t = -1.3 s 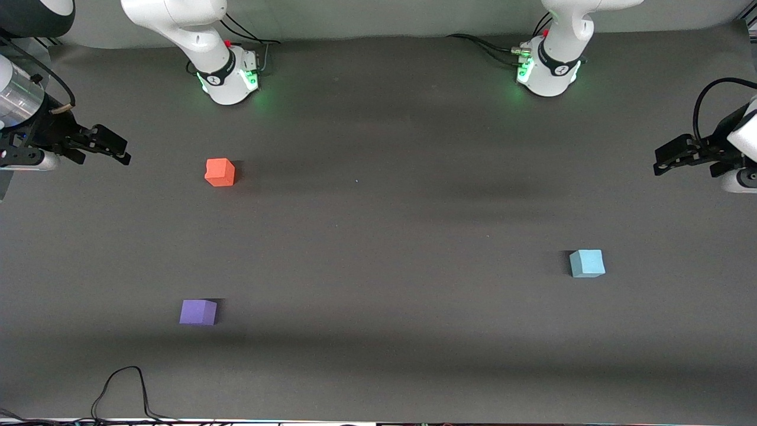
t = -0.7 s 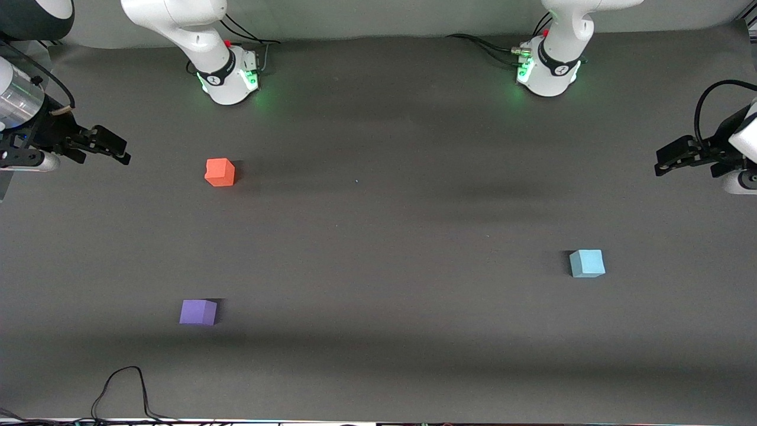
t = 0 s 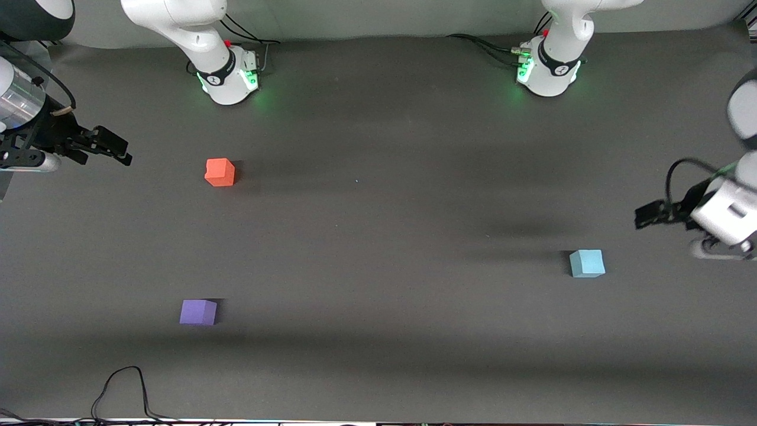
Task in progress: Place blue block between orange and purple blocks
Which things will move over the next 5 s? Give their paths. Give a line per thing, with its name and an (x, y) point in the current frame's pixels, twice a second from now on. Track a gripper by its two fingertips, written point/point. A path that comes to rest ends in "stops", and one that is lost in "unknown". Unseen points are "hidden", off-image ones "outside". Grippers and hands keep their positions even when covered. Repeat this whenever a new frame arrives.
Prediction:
light blue block: (587, 263) (587, 263) (587, 263) (587, 263) (588, 265) (619, 253) (543, 237) (441, 220) (360, 208) stops
robot's left gripper: (639, 224)/(686, 225) (596, 260)/(634, 261) (572, 265)/(605, 266) (569, 261)/(600, 261) (574, 262)/(593, 262) (610, 252)/(633, 251) (504, 228)/(529, 225) (362, 195)/(383, 192) (350, 206)/(368, 204) (346, 210)/(372, 207) (355, 220)/(390, 213)
robot's right gripper: (87, 160)/(128, 161) (88, 160)/(128, 161) (87, 159)/(126, 160) (85, 159)/(125, 160) (83, 159)/(122, 161) (77, 160)/(116, 162) (76, 160)/(115, 163) (84, 165)/(123, 166) (86, 168)/(125, 170) (90, 170)/(128, 172) (102, 172)/(141, 172)

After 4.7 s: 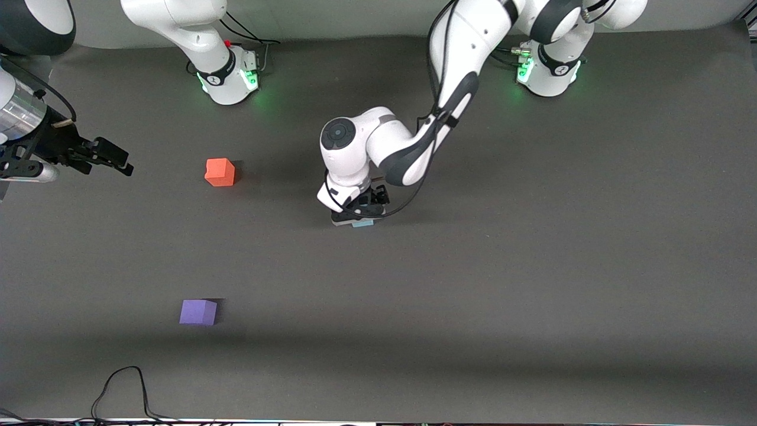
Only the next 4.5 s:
light blue block: (361, 212) (361, 212) (361, 212) (361, 212) (361, 212) (361, 212) (275, 228) (202, 233) (210, 237) (213, 239)
robot's left gripper: (346, 214)/(377, 209) (408, 228)/(447, 220) (578, 235)/(622, 230) (657, 190)/(706, 188) (669, 167)/(722, 165) (662, 164)/(715, 163) stops
robot's right gripper: (91, 170)/(129, 172) (130, 178)/(170, 174) (239, 211)/(279, 202) (334, 219)/(366, 213) (341, 216)/(370, 212) (348, 217)/(365, 216) (282, 228)/(302, 228) (192, 233)/(212, 234) (202, 236)/(219, 237) (201, 238)/(222, 239)

